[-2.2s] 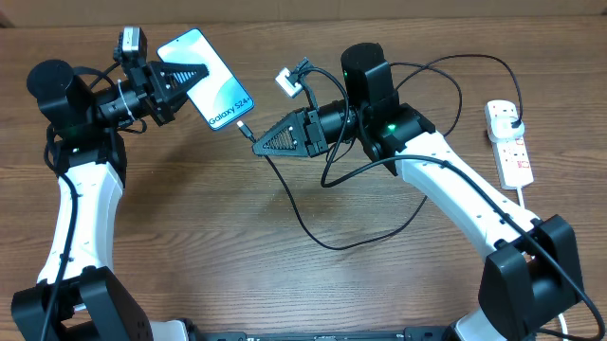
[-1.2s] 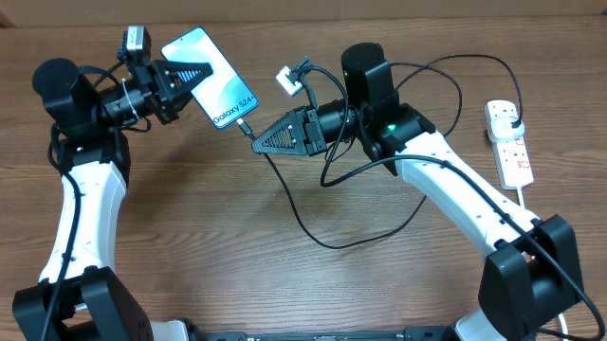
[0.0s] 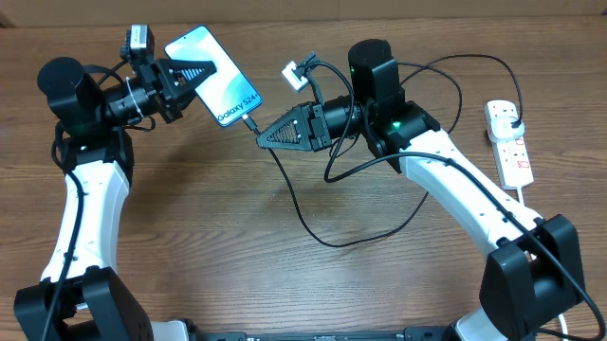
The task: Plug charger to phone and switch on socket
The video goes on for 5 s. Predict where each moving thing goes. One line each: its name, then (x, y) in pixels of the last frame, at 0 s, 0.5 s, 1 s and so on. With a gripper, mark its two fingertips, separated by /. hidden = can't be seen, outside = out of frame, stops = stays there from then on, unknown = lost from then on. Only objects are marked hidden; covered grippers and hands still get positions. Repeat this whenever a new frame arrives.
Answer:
blue-screen Galaxy smartphone: (213, 76) (216, 76) (219, 77) (217, 79) (212, 88) (249, 111) (257, 132) (253, 154) (254, 165) (258, 169) (255, 172)
black charger cable plug: (250, 123) (252, 124) (253, 125) (250, 128) (244, 140) (270, 158) (275, 175) (272, 193) (272, 203) stops
robot's left gripper: (214, 68)/(214, 68) (216, 67)/(216, 67) (219, 68)/(219, 68) (227, 73)/(226, 72) (213, 81)/(213, 81) (252, 105)/(252, 104) (258, 126)/(258, 125) (252, 152)/(252, 152) (252, 163)/(252, 163) (253, 169)/(261, 161) (246, 173)/(262, 157)
robot's right gripper: (261, 139)/(261, 139) (260, 136)/(260, 136) (260, 138)/(260, 138) (260, 138)/(260, 137) (272, 125)/(273, 123) (294, 127)/(306, 130) (305, 132)/(320, 136) (306, 133)/(322, 137) (308, 136)/(324, 140) stops

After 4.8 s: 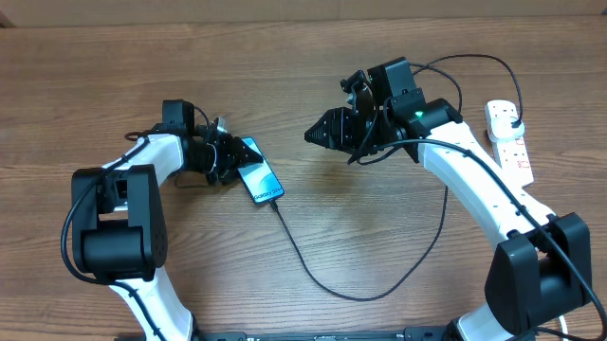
robot's left gripper: (250, 171)/(260, 160) (229, 178)/(250, 161) (194, 136)/(217, 124) (164, 94)/(210, 73) stops
robot's right gripper: (310, 138)/(327, 142) (310, 138)/(327, 142) (353, 135)/(364, 138) (480, 117)/(480, 117) (551, 128)/(551, 128) (537, 138)/(537, 138) (531, 140)/(531, 140) (525, 139)/(525, 139) stops

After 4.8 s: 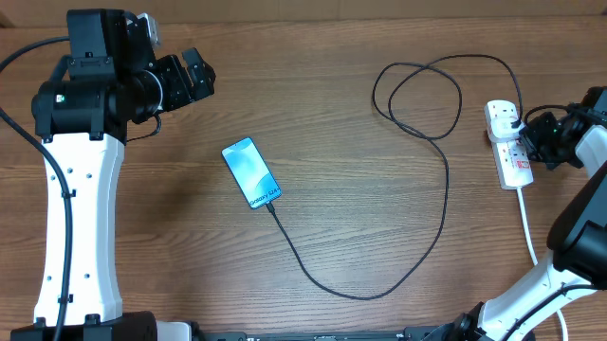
robot's right gripper: (522, 141)/(522, 141) (521, 142)/(521, 142) (521, 142)/(521, 142) (521, 142)/(521, 142) (517, 144)/(517, 144) (532, 150)/(532, 150) (589, 102)/(589, 102) (500, 132)/(533, 134) (481, 144)/(533, 148) (443, 131)/(501, 113) (426, 172)/(482, 151)

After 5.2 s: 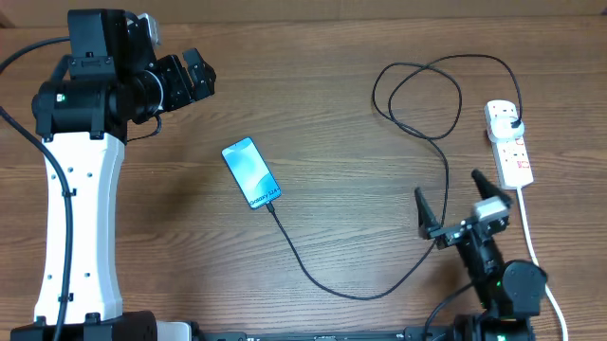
robot's left gripper: (166, 95)/(212, 74) (166, 95)/(212, 74) (166, 95)/(212, 74) (161, 106)/(208, 84) (135, 122)/(189, 108) (152, 175)/(204, 170) (163, 197)/(213, 196) (163, 201)/(214, 201) stops
robot's right gripper: (419, 189)/(472, 171) (415, 202)/(465, 184) stops

